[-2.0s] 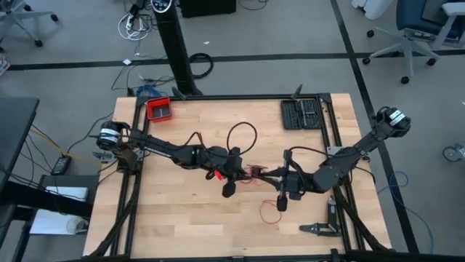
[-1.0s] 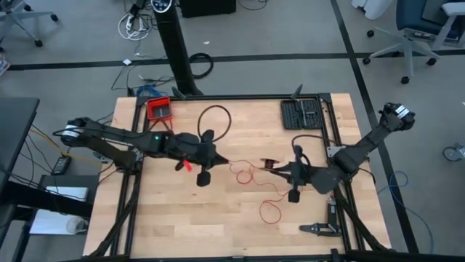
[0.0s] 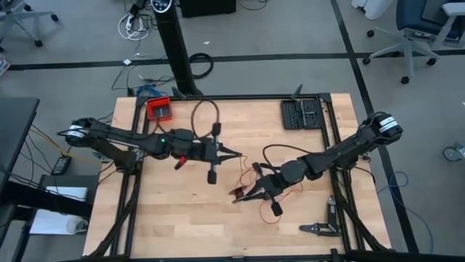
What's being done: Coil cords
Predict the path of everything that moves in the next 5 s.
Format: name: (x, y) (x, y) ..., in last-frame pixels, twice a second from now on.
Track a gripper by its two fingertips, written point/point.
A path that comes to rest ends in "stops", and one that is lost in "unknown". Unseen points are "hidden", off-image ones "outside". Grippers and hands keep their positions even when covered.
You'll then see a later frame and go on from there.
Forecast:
red wire spool: (238, 194) (240, 196) (242, 198) (248, 196) (256, 192) (256, 180) (255, 170) (253, 169) (249, 170) stops
thin red wire: (265, 191) (265, 192) (264, 193) (265, 198) (266, 204) (265, 199) (264, 196) stops
robot's left gripper: (243, 156)/(243, 156) (250, 164)/(250, 164) (250, 165)/(249, 171) (250, 167)/(249, 173) (245, 176)/(244, 182) (246, 165)/(246, 172) (246, 165)/(246, 172) (247, 166)/(247, 167) (245, 164)/(245, 164) (242, 170)/(242, 170) (243, 169)/(243, 169)
robot's right gripper: (244, 200)/(244, 200) (244, 205)/(244, 204) (244, 202)/(244, 202) (252, 206)/(252, 206) (257, 197)/(257, 197) (258, 183)/(258, 183) (256, 177)/(256, 177) (253, 176)/(253, 175) (265, 172)/(265, 166) (263, 165)/(264, 160) (258, 163)/(259, 159)

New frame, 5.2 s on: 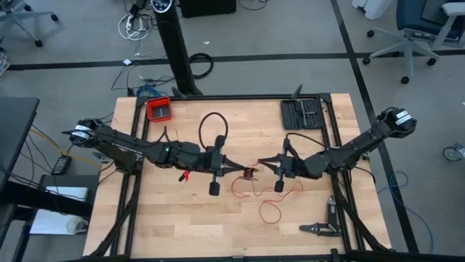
red wire spool: (248, 173) (247, 162) (248, 154) (258, 157) (254, 159) (254, 162) (254, 162) (254, 161) (254, 163) (255, 161) (259, 154)
robot's left gripper: (244, 168)/(244, 168) (237, 153)/(237, 153) (243, 152)/(243, 152) (254, 155)/(254, 155) (247, 156)/(247, 156) (248, 159)/(248, 159) (249, 159)/(249, 159) (249, 158)/(249, 158) (249, 159)/(249, 159) (248, 157)/(249, 161) (248, 161)/(249, 168)
robot's right gripper: (258, 161)/(258, 161) (262, 164)/(263, 164) (262, 161)/(262, 161) (261, 164)/(261, 163) (271, 169)/(271, 165) (264, 167)/(264, 163) (263, 168)/(263, 164) (262, 169)/(262, 166) (259, 170)/(260, 167) (259, 167)/(259, 167) (264, 160)/(264, 160)

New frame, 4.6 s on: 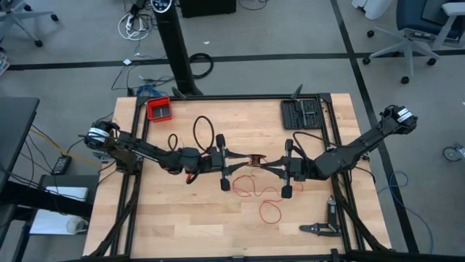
red wire spool: (256, 160) (260, 153) (260, 148) (261, 154) (262, 160) (267, 164) (268, 166) (260, 170) (250, 180) (245, 193) (243, 198)
thin red wire: (264, 194) (265, 193) (265, 192) (264, 193) (264, 193) (262, 190) (261, 185) stops
robot's left gripper: (248, 157)/(249, 163) (248, 161)/(248, 168) (248, 164)/(249, 170) (254, 169)/(255, 175) (250, 174)/(250, 174) (235, 166)/(235, 166) (226, 155)/(226, 155) (230, 149)/(230, 149) (234, 154)/(234, 154) (242, 151)/(242, 151) (243, 146)/(243, 146)
robot's right gripper: (261, 166)/(261, 166) (264, 158)/(264, 158) (265, 156)/(265, 156) (260, 160)/(260, 160) (261, 162)/(261, 162) (272, 171)/(272, 171) (274, 173)/(274, 173) (263, 175)/(263, 175) (256, 186)/(256, 186) (252, 195)/(252, 195) (252, 203)/(252, 203)

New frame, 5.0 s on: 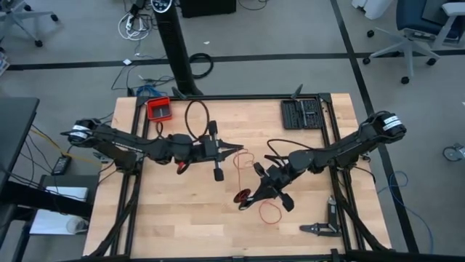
red wire spool: (243, 198) (244, 199) (248, 205) (251, 202) (257, 198) (260, 194) (259, 187) (253, 179) (248, 171) (247, 169) (246, 168)
thin red wire: (259, 186) (257, 187) (258, 182) (256, 186) (260, 190) (261, 194) (263, 197) (263, 195) stops
robot's left gripper: (243, 146)/(243, 146) (243, 144)/(244, 149) (243, 140)/(244, 145) (244, 147)/(244, 148) (248, 158)/(248, 158) (246, 168)/(246, 172) (240, 163)/(239, 168) stops
robot's right gripper: (252, 203)/(252, 203) (254, 202)/(253, 202) (258, 206)/(257, 206) (260, 203)/(260, 203) (264, 197)/(264, 197) (266, 196)/(266, 196) (264, 187)/(264, 187) (256, 183)/(256, 182) (254, 175)/(254, 175) stops

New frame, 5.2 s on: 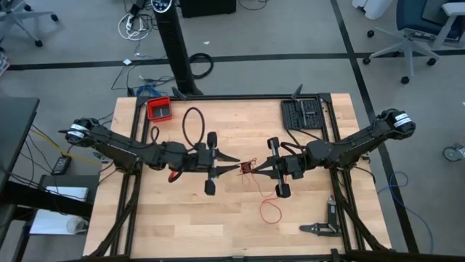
red wire spool: (246, 167) (245, 164) (242, 164) (242, 165) (242, 165) (242, 165) (242, 164) (243, 162) (242, 154) (248, 160) (253, 166)
robot's left gripper: (240, 161)/(240, 166) (240, 159)/(240, 160) (236, 159)/(236, 159) (236, 161)/(236, 161) (236, 161)/(236, 161) (237, 161)/(237, 161) (237, 160)/(237, 160) (237, 158)/(237, 158) (235, 148)/(235, 148) (241, 154)/(241, 154) (247, 160)/(247, 160)
robot's right gripper: (252, 172)/(252, 172) (252, 175)/(251, 170) (259, 165)/(259, 161) (251, 166)/(252, 161) (257, 164)/(257, 160) (257, 162)/(257, 159) (257, 162)/(257, 159) (252, 159)/(252, 156) (253, 161)/(253, 161) (252, 161)/(252, 161) (263, 172)/(263, 168)

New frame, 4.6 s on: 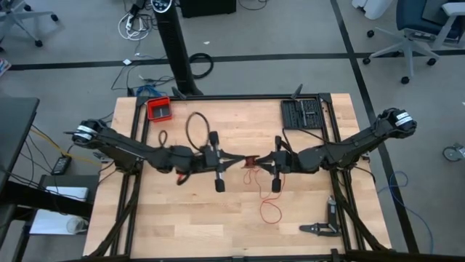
red wire spool: (250, 162) (254, 167) (257, 172) (260, 168) (260, 167) (260, 167) (261, 165) (261, 158) (256, 157) (252, 157) (252, 156)
robot's left gripper: (245, 158)/(245, 158) (247, 161)/(247, 161) (253, 168)/(253, 168) (256, 163)/(256, 163) (256, 163)/(256, 163) (256, 163)/(256, 163) (254, 162)/(254, 165) (256, 163)/(256, 169) (259, 160)/(260, 166) stops
robot's right gripper: (252, 163)/(252, 162) (265, 172)/(265, 168) (273, 171)/(273, 166) (269, 175)/(269, 171) (263, 174)/(263, 170) (262, 171)/(262, 170) (263, 169)/(263, 169) (264, 164)/(264, 164) (261, 162)/(261, 162) (255, 163)/(255, 163) (256, 162)/(256, 162)

